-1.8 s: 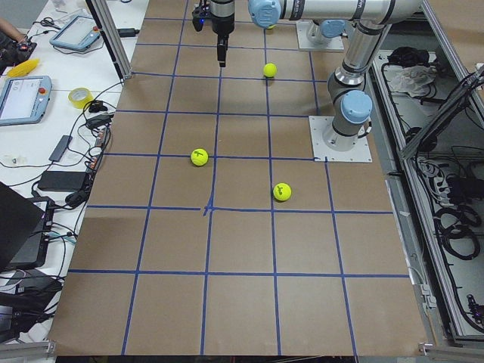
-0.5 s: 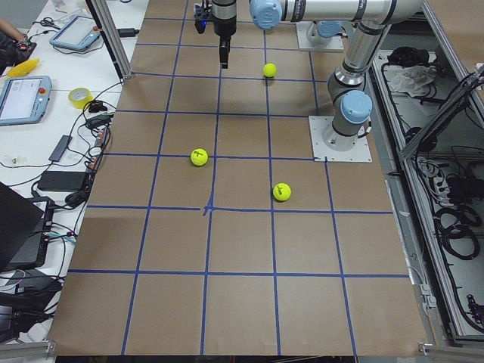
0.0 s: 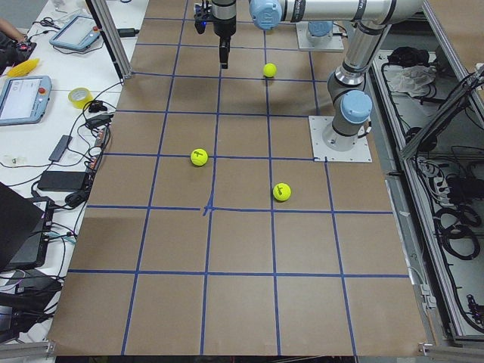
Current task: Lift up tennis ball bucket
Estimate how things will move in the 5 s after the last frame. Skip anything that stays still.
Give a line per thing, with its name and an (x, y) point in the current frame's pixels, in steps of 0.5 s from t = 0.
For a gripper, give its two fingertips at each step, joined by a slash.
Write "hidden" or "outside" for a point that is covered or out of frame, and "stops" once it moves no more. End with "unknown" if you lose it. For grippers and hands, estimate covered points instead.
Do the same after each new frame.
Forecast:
robot's right gripper: outside (187, 8)/outside (190, 15)/(192, 7) (193, 18)/(195, 10) (193, 16)/(195, 8) (196, 18)/(198, 10) (199, 18)/(200, 10) (199, 19)/(200, 11) (197, 9)/(198, 2) (200, 15)/(195, 8) (204, 41)/(193, 33)

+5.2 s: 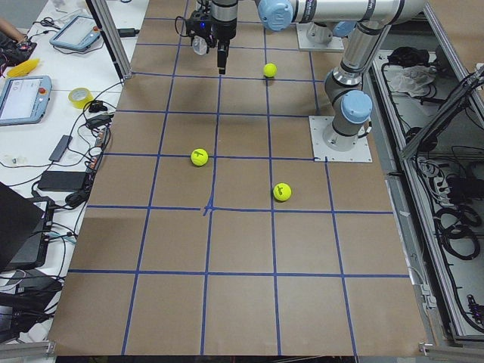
clear tennis ball can: (200, 42) (206, 61) (211, 77) (213, 85) (213, 85) (213, 85) (213, 85) (213, 85) (212, 85) stops
robot's left gripper: (222, 74)/(225, 59) (223, 74)/(225, 59) (222, 74)/(225, 59) (223, 75)/(225, 59) (223, 78)/(225, 62) (221, 96)/(221, 79) (211, 99)/(210, 79) (204, 95)/(202, 75) (209, 90)/(206, 71) (213, 92)/(211, 74) (213, 92)/(211, 74)
robot's right gripper: (207, 55)/(194, 48) (213, 78)/(198, 74) (219, 87)/(204, 84) (221, 90)/(203, 87) (211, 68)/(194, 64) (212, 25)/(198, 18) outside outside outside outside outside

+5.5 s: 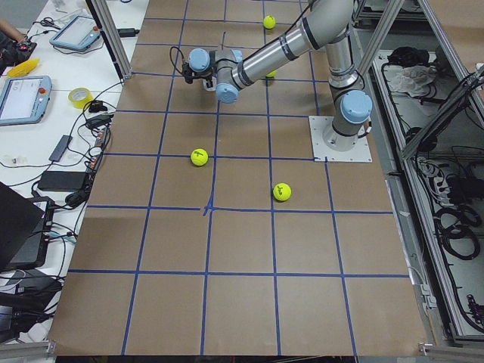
clear tennis ball can: (210, 79) (206, 79) (203, 78) (200, 77) hidden hidden hidden (197, 69) (190, 70) (182, 71) (180, 72)
robot's left gripper: (210, 81)/(208, 73) (188, 57)/(188, 57) (186, 60)/(185, 57) (197, 82)/(191, 66) (194, 91)/(192, 73) (197, 88)/(197, 70) (204, 85)/(202, 70) (198, 72)/(197, 69) (186, 59)/(186, 58) (174, 58)/(174, 57) (177, 60)/(177, 60)

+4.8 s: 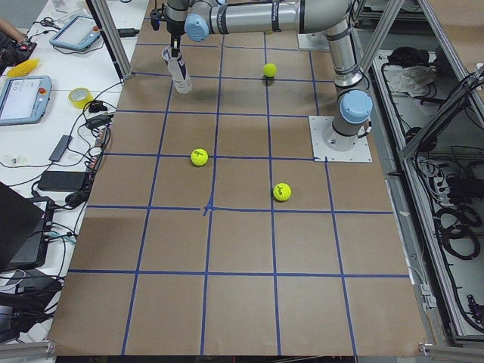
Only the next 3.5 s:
clear tennis ball can: (178, 71) (183, 74) (188, 76) stops
robot's left gripper: (174, 59)/(174, 58) (181, 64)/(181, 63) (185, 65)/(185, 63) (185, 62)/(186, 50) (188, 43)/(188, 29) (195, 61)/(194, 46) (211, 70)/(210, 56) (218, 68)/(217, 53)

